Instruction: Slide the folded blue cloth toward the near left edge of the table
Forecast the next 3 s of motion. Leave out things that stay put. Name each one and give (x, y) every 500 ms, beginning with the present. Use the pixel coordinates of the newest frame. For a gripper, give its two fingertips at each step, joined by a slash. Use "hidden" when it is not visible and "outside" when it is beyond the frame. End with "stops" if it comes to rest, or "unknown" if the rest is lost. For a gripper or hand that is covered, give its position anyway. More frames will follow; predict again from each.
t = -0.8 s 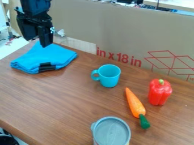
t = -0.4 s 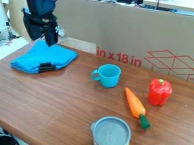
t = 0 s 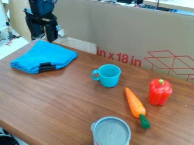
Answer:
folded blue cloth: (44, 58) (44, 58) (44, 58) (43, 61) (34, 74) (16, 81) (14, 82)
black robot gripper: (36, 36)/(52, 41) (36, 46)/(50, 50) (36, 56)/(49, 59) (35, 62)/(47, 66) (24, 75)/(38, 79) (5, 82)/(20, 85) (7, 74)/(22, 77)

